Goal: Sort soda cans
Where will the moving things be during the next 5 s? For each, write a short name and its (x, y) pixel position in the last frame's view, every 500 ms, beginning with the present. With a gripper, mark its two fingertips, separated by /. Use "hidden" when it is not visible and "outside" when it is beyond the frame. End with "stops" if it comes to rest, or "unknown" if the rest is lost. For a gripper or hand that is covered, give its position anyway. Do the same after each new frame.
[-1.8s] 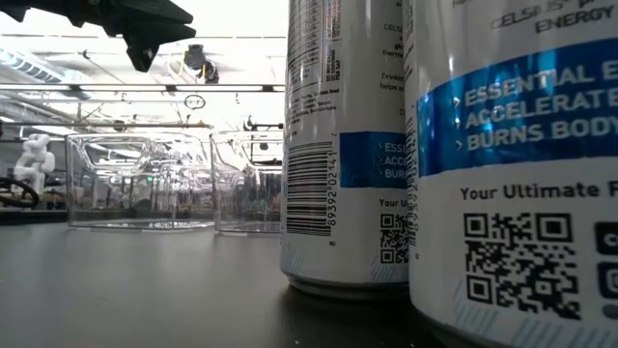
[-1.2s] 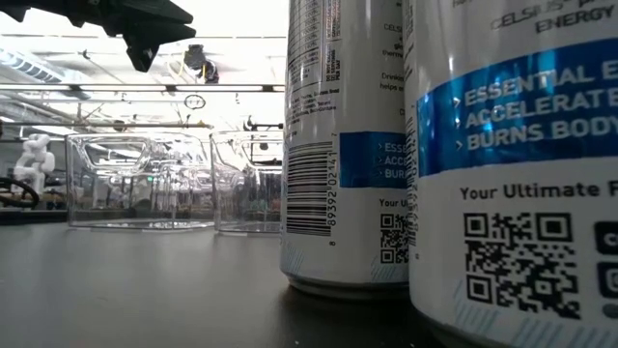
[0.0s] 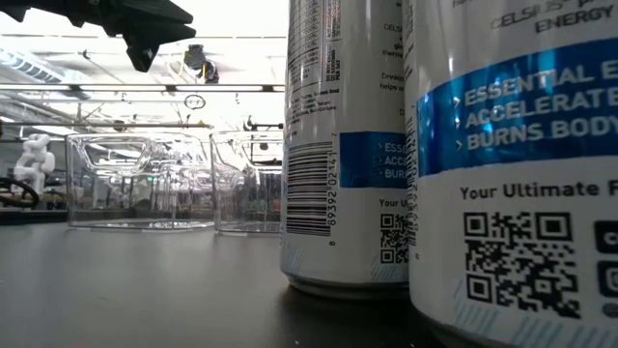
robot's right gripper: outside outside outside outside outside (503, 11)/(516, 41) (456, 88)/(474, 97) (443, 132)/(443, 133) (439, 152)/(435, 150) (436, 159)/(437, 158) (453, 154)/(456, 154)

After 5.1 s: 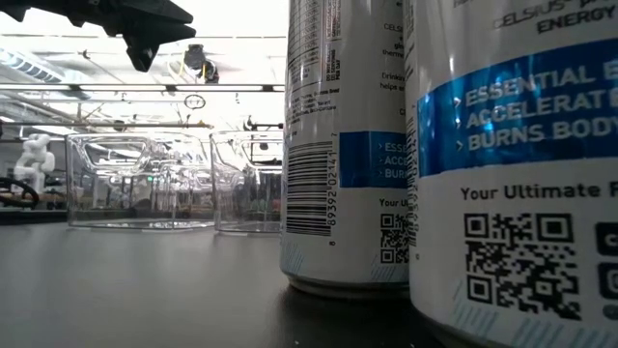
robot's right gripper: (452, 152)/(456, 153) (441, 158)/(445, 159) (443, 172)/(447, 173) (439, 172)/(443, 173) (442, 172)/(448, 173) (442, 172)/(448, 173) (449, 169)/(457, 170) (446, 142)/(459, 148) (441, 106)/(467, 120) (444, 104)/(471, 114) (454, 88)/(478, 102)

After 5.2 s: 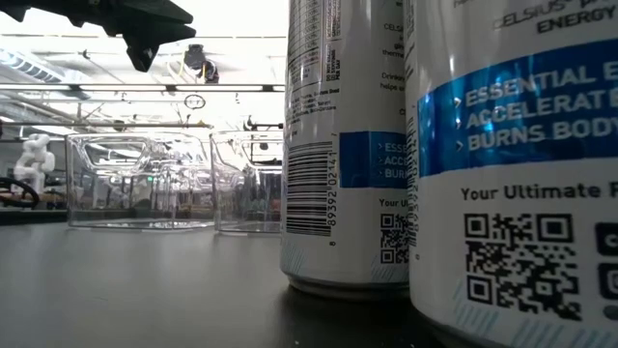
robot's right gripper: (454, 93)/(477, 104) (451, 146)/(471, 145) (444, 168)/(461, 165) (441, 170)/(457, 167) (441, 209)/(460, 207) (443, 217)/(462, 215) (437, 211)/(454, 209) (438, 200)/(455, 199) (452, 118)/(468, 121) (493, 75)/(506, 85) (511, 33)/(512, 34)

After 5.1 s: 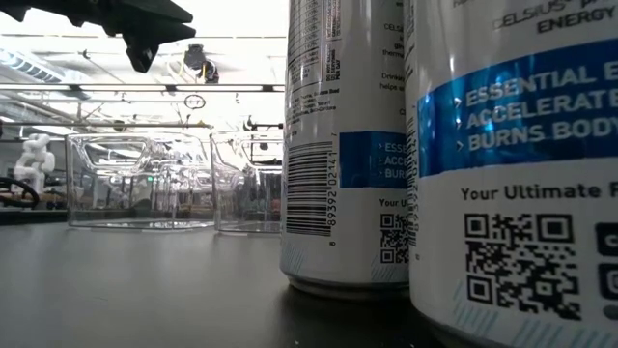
robot's left gripper: (194, 29)/(191, 16) (192, 26)/(188, 12) (193, 26)/(188, 13) (205, 59)/(198, 37) (222, 46)/(214, 16) (223, 43)/(215, 13) (223, 42)/(217, 9) (224, 40)/(217, 7) (225, 35)/outside (225, 50)/outside (229, 4)/outside
robot's right gripper: (511, 21)/(511, 21) outside outside (534, 5)/(534, 5) (533, 22)/(533, 22) (533, 21)/(533, 21) (533, 21)/(533, 21) (531, 15)/(531, 15) stops

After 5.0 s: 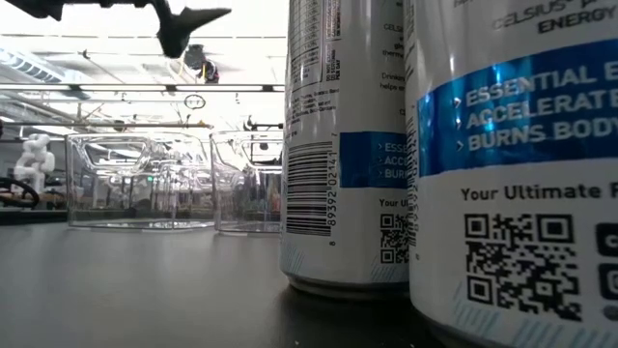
white and blue Celsius can: (350, 140) (350, 140) (350, 140) (350, 140) (350, 140) (350, 140) (350, 140) (350, 140) (349, 140) (345, 138) (332, 125)
robot's left gripper: (229, 4)/outside outside outside outside outside outside outside (370, 5)/outside (390, 12)/outside (385, 3)/outside (372, 1)/outside
robot's right gripper: (531, 16)/(531, 16) (533, 15)/(533, 15) (532, 7)/(532, 7) outside outside outside outside outside stops

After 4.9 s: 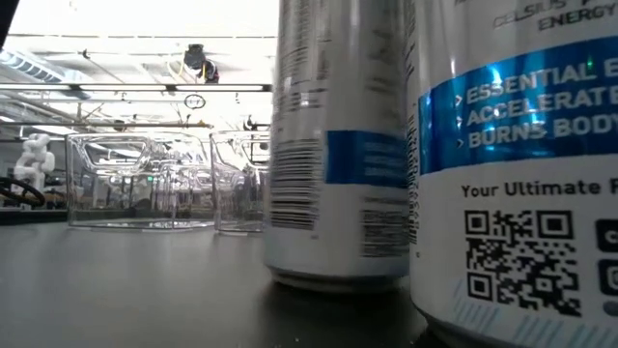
white and blue Celsius can: (340, 135) (299, 85) (277, 69) (255, 53) (239, 73) (226, 101) (250, 115) (273, 130) (283, 157) (281, 177) (283, 181)
robot's left gripper: (372, 8)/outside (332, 7)/outside outside (260, 20)/(263, 0) (230, 53)/(233, 42) (229, 75)/(233, 64) (254, 75)/(259, 63) (278, 102)/(281, 93) (289, 126)/(293, 120) (282, 140)/(287, 135) (282, 147)/(288, 142)

